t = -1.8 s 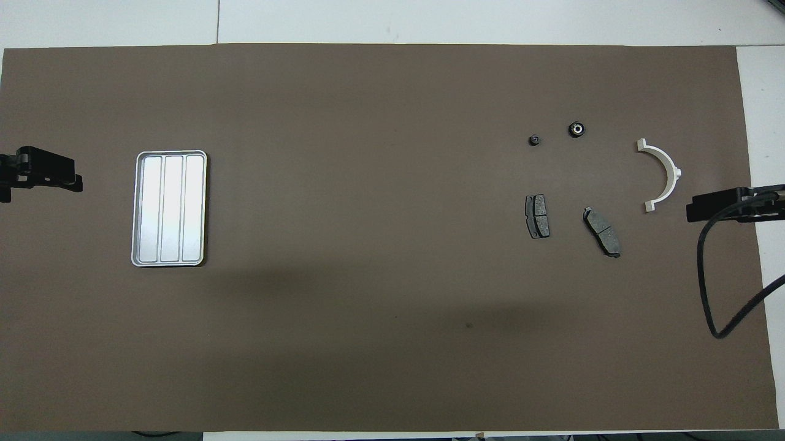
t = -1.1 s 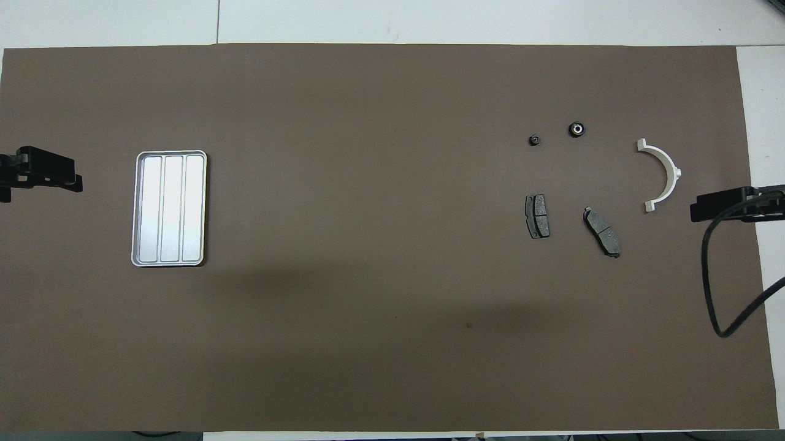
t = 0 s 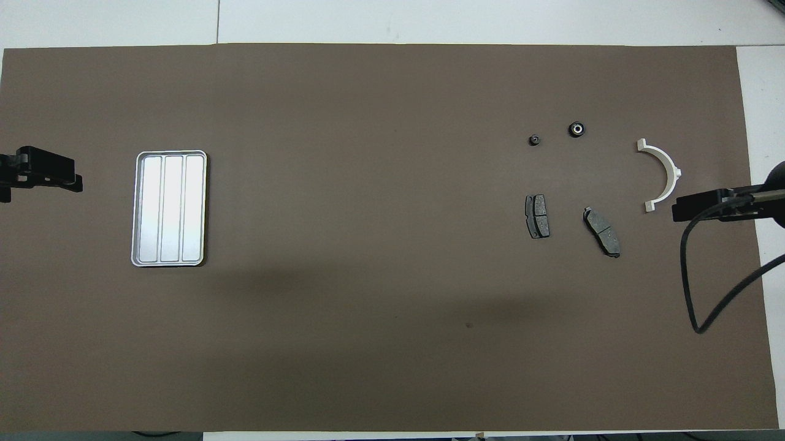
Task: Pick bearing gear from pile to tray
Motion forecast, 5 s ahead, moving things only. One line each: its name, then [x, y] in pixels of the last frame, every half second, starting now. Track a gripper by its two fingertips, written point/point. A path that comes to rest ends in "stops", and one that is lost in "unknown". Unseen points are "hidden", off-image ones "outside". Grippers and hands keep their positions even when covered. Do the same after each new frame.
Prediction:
robot's right gripper: [742, 209]/[673, 213] [665, 189]/[609, 192] [587, 173]/[541, 171] [573, 144]/[530, 142] [558, 142]/[517, 141] [551, 143]/[513, 143] [544, 138]/[522, 137] [538, 135]/[528, 135] [539, 137]/[529, 137] [555, 136]/[543, 136] [420, 190]/[407, 186]

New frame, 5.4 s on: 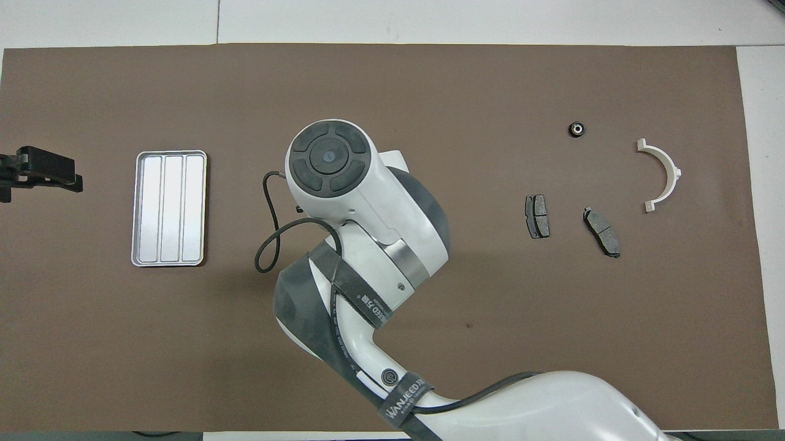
small black bearing gear: hidden hidden hidden hidden hidden [330, 228] [330, 228] hidden hidden hidden [222, 219]
robot's left gripper: [73, 183]/[5, 193] [73, 183]/[5, 193] [73, 183]/[6, 193] [84, 169]/[18, 185] [208, 172]/[155, 191] [300, 208]/[258, 226] [332, 212]/[301, 232] [339, 214]/[312, 234] [337, 215]/[315, 231] [324, 222]/[316, 228] [184, 208]/[173, 214]
robot's right gripper: [353, 220]/[342, 215] [337, 221]/[328, 216] [338, 223]/[329, 218] [363, 225]/[330, 205] [475, 150]/[425, 142] [610, 114]/[559, 120] [611, 124]/[565, 130] [599, 130]/[557, 136] stops

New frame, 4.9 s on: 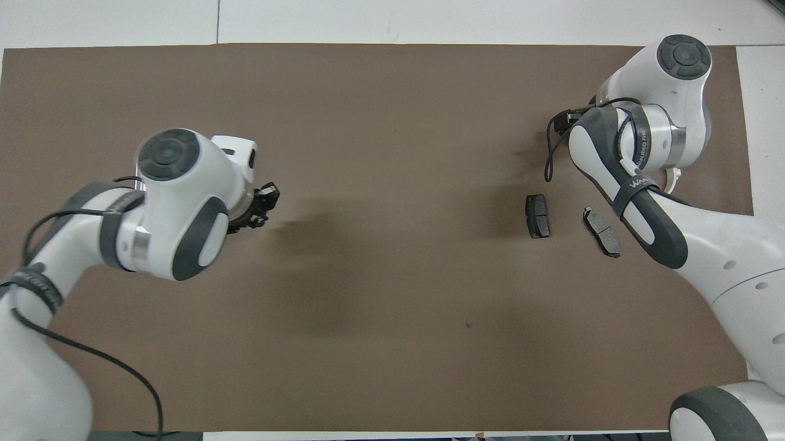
small black bearing gear: [258, 221] [113, 215] [126, 211] [159, 211] [179, 236] [173, 243] [173, 243] [173, 243] [173, 243] hidden [173, 243]
robot's left gripper: [228, 211]/[218, 217] [110, 208]/[98, 212] [139, 202]/[127, 206] [159, 210]/[148, 213] [178, 234]/[167, 235] [174, 235]/[163, 236] [181, 232]/[152, 235] [168, 201]/[135, 208] [214, 188]/[178, 202] [311, 201]/[278, 219] [353, 217]/[327, 232]
robot's right gripper: [601, 127]/[560, 131] [591, 128]/[563, 130] [584, 128]/[569, 129] [594, 127]/[578, 128] [495, 165]/[475, 161] [376, 215]/[360, 205] [347, 228]/[334, 220] [353, 228]/[334, 216] [388, 199]/[351, 173] [480, 152]/[433, 135] [555, 128]/[504, 118]

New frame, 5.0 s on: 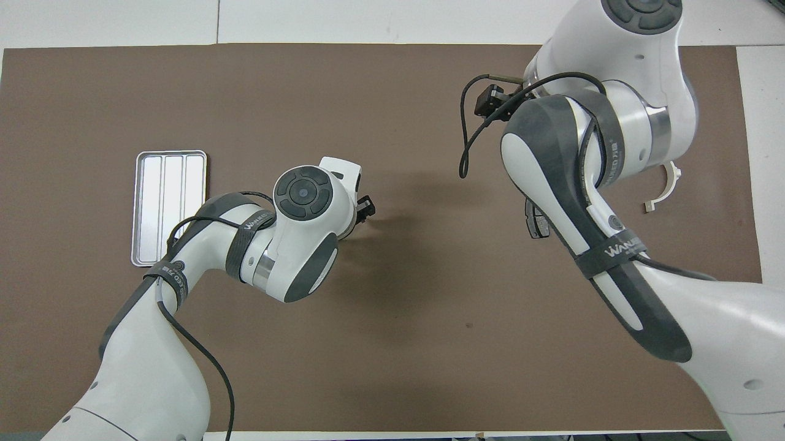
larger black bearing gear: hidden hidden hidden [243, 202] [169, 190] stops
robot's left gripper: [354, 217]/[327, 233] [352, 214]/[326, 229] [342, 222]/[329, 230] [256, 198]/[240, 205] [162, 183]/[145, 186] [179, 182]/[163, 184] [173, 185]/[158, 187] [176, 184]/[144, 189] [119, 197]/[65, 207] [96, 207]/[35, 218] [89, 199]/[26, 210]
robot's right gripper: [548, 131]/[498, 119] [616, 123]/[561, 124] [688, 150]/[625, 155] [720, 167]/[652, 172] [744, 199]/[674, 203] [747, 201]/[677, 203] [743, 203]/[673, 205] [741, 202]/[673, 204] [745, 199]/[676, 201] [743, 199]/[673, 201] [749, 199]/[678, 202]

